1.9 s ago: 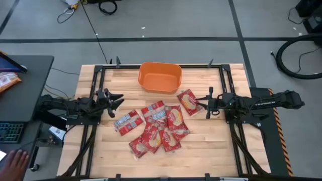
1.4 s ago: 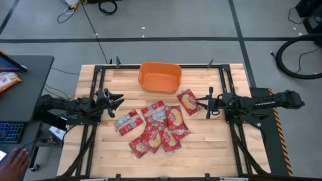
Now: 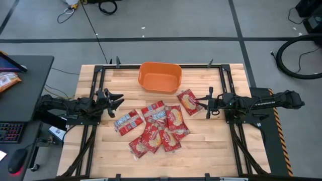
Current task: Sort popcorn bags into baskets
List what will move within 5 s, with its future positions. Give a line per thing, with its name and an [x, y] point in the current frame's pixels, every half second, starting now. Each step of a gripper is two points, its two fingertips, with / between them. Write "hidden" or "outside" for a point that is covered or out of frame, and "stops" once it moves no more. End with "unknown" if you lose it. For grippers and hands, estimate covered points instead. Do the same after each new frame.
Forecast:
robot's left gripper: [124, 95]/[125, 99] [122, 92]/[122, 95] [121, 91]/[121, 93] [118, 87]/[117, 87] [113, 82]/[110, 82] [130, 88]/[130, 91] [143, 112]/[143, 116] [140, 121]/[141, 126] [146, 124]/[148, 130] [158, 125]/[158, 131] [146, 136]/[148, 141]
robot's right gripper: [195, 102]/[195, 99] [195, 102]/[195, 99] [195, 99]/[195, 96] [204, 84]/[204, 82] [212, 79]/[211, 78] [213, 76]/[211, 75] [207, 81]/[206, 81] [194, 85]/[194, 83] [193, 87]/[193, 85] [195, 89]/[195, 88] [197, 88]/[197, 87]

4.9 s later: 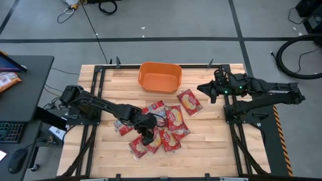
robot's left gripper: [149, 134]/[151, 140] [142, 140]/[146, 144] [141, 136]/[144, 140] [142, 139]/[145, 143] [137, 140]/[140, 143] [139, 141]/[143, 143] [143, 144]/[147, 146] [144, 145]/[147, 147] [144, 146]/[148, 147] [146, 147]/[149, 148] [148, 146]/[148, 146]

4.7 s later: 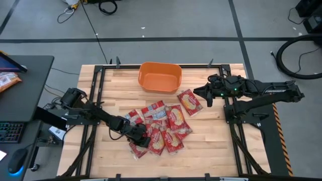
red popcorn bag: [156, 140] [155, 136] [151, 125] [159, 104] [158, 91] [156, 80] [158, 81] [160, 83] stops
robot's left gripper: [147, 147]/[148, 148] [148, 142]/[148, 142] [145, 129]/[145, 129] [154, 112]/[154, 112] [153, 87]/[154, 87] [155, 79]/[156, 79] [158, 77]/[160, 77] [157, 97]/[159, 101] [136, 124]/[138, 128] [124, 124]/[126, 129] [129, 118]/[132, 122]
robot's right gripper: [193, 92]/[194, 90] [193, 92]/[194, 90] [193, 91]/[194, 90] [193, 88]/[194, 86] [193, 85]/[193, 83] stops

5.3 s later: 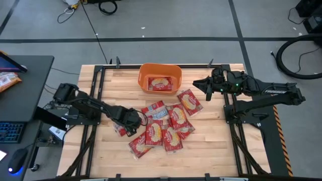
red popcorn bag with blue label: [127, 123] [127, 125] [124, 122] [137, 107] [155, 90] [158, 84] [157, 82] stops
robot's left gripper: [128, 122]/[130, 126] [128, 125]/[129, 125] [124, 121]/[124, 121] [138, 107]/[138, 107] [153, 88]/[153, 88] [160, 76]/[160, 76] [158, 75]/[160, 79] [164, 107]/[164, 110] [153, 136]/[153, 140] [145, 146]/[146, 152] [141, 147]/[143, 152]
robot's right gripper: [193, 83]/[193, 82] [193, 83]/[193, 82] [192, 84]/[193, 82] [192, 84]/[193, 82] [192, 84]/[193, 82] [192, 83]/[192, 82] [192, 83]/[192, 81] [191, 84]/[192, 82] [189, 89]/[189, 88] [180, 91]/[181, 90] [175, 103]/[176, 102]

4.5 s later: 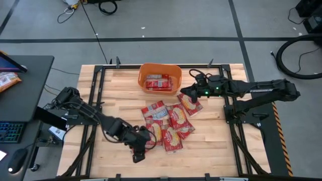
red popcorn bag: [154, 133] [154, 133] [154, 133] [154, 133] [154, 133] [154, 133] [154, 133] [156, 134] [156, 135] [157, 130] [158, 122]
robot's left gripper: [145, 146]/[146, 152] [141, 147]/[143, 152] [146, 141]/[149, 145] [152, 139]/[156, 142] [145, 138]/[148, 140] [145, 132]/[149, 132] [145, 130]/[151, 130] [150, 132]/[155, 132] [151, 132]/[154, 132] [152, 132]/[152, 132] [153, 121]/[154, 121]
robot's right gripper: [180, 91]/[181, 90] [175, 103]/[176, 102] [177, 112]/[177, 110] [186, 119]/[186, 117] [189, 121]/[189, 118] [185, 121]/[185, 119] [182, 126]/[182, 123] [178, 128]/[178, 125] [174, 128]/[174, 126] [180, 125]/[180, 123] [184, 111]/[185, 108]

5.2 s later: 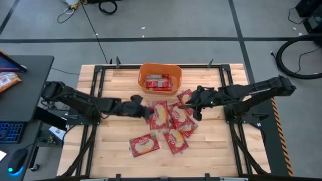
red popcorn bag: [158, 116] [158, 83] [155, 80] stops
robot's left gripper: [154, 111]/[155, 111] [153, 81]/[154, 81] [147, 70]/[148, 70] [149, 72]/[150, 72] [145, 70]/[149, 70] [153, 70]/[156, 72] [159, 98]/[161, 103] [157, 100]/[160, 105] [156, 112]/[160, 116] [158, 116]/[160, 120] [153, 113]/[156, 118]
robot's right gripper: [185, 106]/[186, 103] [186, 96]/[187, 94] [183, 91]/[184, 89] [183, 91]/[184, 90] [182, 95]/[184, 93] [184, 98]/[185, 96] [182, 99]/[183, 97] [181, 108]/[181, 106] [181, 106]/[181, 104] [180, 107]/[181, 104] [181, 110]/[182, 108]

